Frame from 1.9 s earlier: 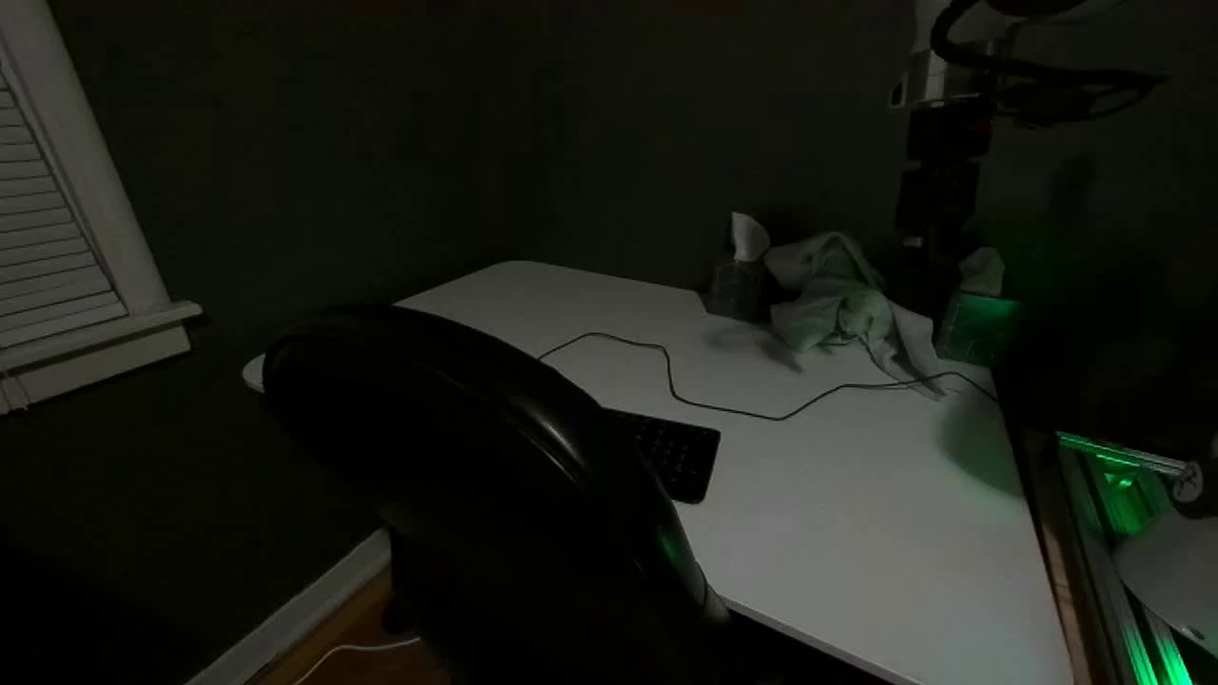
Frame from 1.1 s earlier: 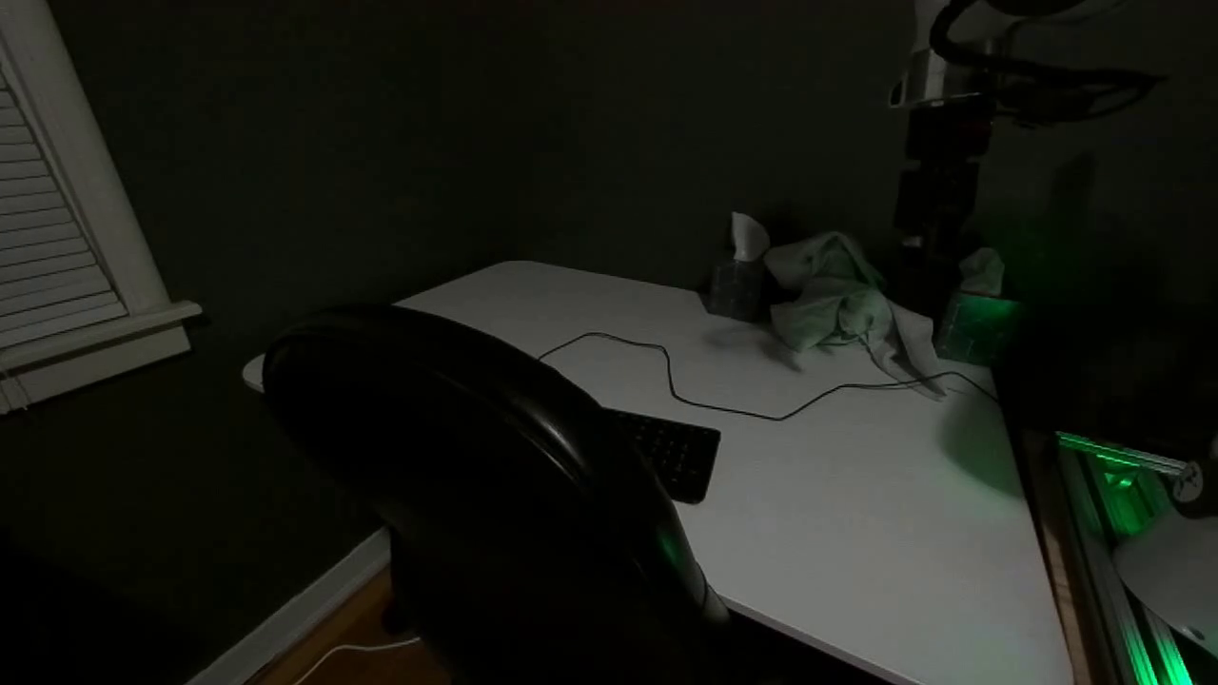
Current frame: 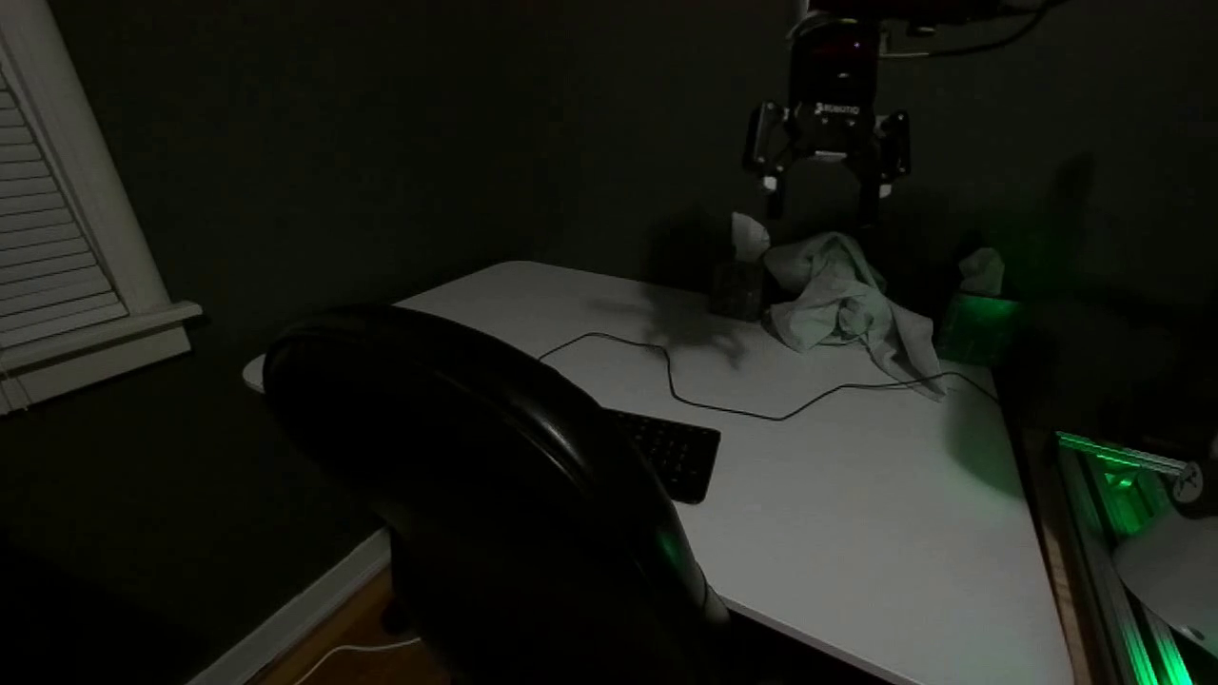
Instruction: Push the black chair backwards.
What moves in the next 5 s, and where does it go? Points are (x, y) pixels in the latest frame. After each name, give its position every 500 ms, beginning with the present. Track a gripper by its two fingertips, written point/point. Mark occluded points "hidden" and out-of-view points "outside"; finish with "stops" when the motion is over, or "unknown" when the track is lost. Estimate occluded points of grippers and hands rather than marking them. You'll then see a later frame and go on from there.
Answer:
black office chair: (518, 533) (518, 533) (518, 533) (518, 533) (517, 533) (517, 534) (516, 535) (483, 550) (390, 575) (286, 597) (201, 615)
gripper: (867, 226)/(783, 223) (778, 249)/(682, 238) (776, 247)/(680, 236) (698, 261)/(604, 240) (622, 311)/(529, 286) (563, 361)/(470, 334) (530, 386)/(441, 355) (501, 407)/(409, 373) (413, 428)/(307, 384) (143, 493)/outside (90, 462)/outside

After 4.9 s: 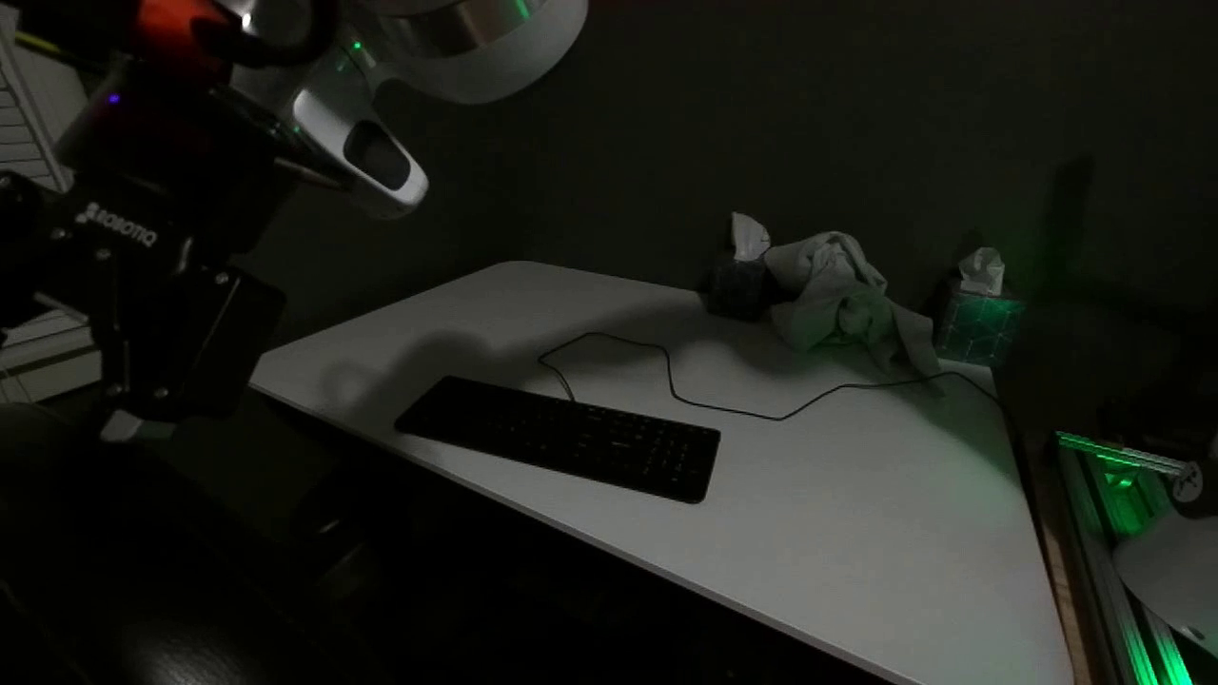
black office chair: (202, 615) (198, 616) (194, 616) (173, 625) (135, 644) (109, 655) stops
gripper: (78, 489)/outside (228, 383)/(124, 327) (274, 475)/(173, 429) (209, 513)/(107, 463) (97, 569)/outside outside (288, 425)/(156, 400) (580, 267)/(473, 273) (708, 229)/(626, 251) stops

